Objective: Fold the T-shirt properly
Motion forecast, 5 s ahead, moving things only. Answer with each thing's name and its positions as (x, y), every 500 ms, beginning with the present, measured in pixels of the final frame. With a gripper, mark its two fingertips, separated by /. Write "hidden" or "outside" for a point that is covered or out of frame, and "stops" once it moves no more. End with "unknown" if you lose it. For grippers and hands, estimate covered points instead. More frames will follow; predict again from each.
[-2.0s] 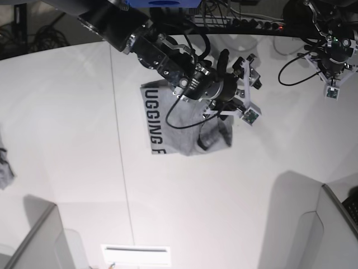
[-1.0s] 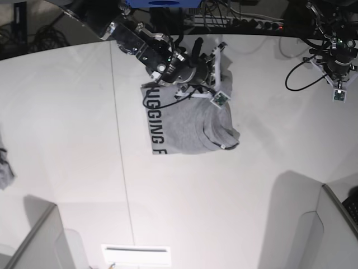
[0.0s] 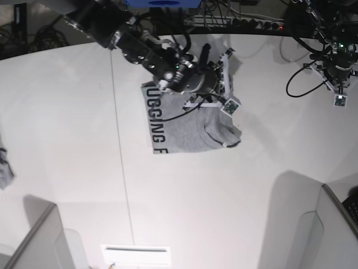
grey T-shirt with black lettering: (192, 113) (192, 113) (192, 113) (193, 113) (194, 113) (195, 113) (191, 104) (185, 96) (178, 95) (171, 88) (168, 83)
robot's left gripper: (329, 88)/(329, 88) (302, 99)/(302, 99) (290, 95)/(266, 94) (247, 109)/(225, 108) (226, 117)/(207, 120) (220, 115)/(218, 116) (213, 111)/(210, 111) (205, 119)/(203, 116) (188, 126)/(187, 121) (171, 117)/(172, 113) (164, 116)/(165, 111)
robot's right gripper: (228, 90)/(228, 90) (157, 114)/(157, 114) (139, 114)/(139, 114) (139, 114)/(139, 114) (140, 114)/(139, 114) (139, 114)/(139, 114) (123, 110)/(123, 110) (94, 92)/(94, 92) (88, 78)/(88, 78) (90, 76)/(90, 76) (90, 75)/(90, 75)

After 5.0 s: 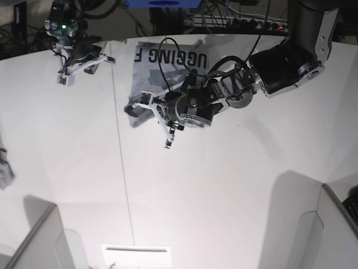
grey T-shirt with black lettering: (168, 83) (175, 88) (174, 89) (176, 92) stops
robot's left gripper: (164, 116)/(165, 111) (173, 119)/(174, 115) (172, 120)/(172, 116) (170, 143)/(175, 115) (175, 189)/(171, 151) (231, 177)/(231, 177) (207, 111)/(207, 111) (216, 46)/(216, 46) outside outside outside
robot's right gripper: (90, 75)/(90, 75) (90, 76)/(90, 76) (90, 76)/(90, 76) (90, 76)/(90, 76) (89, 77)/(89, 77) (89, 84)/(88, 84) (59, 99)/(59, 99) (29, 71)/(29, 71) (46, 20)/(46, 20) outside outside

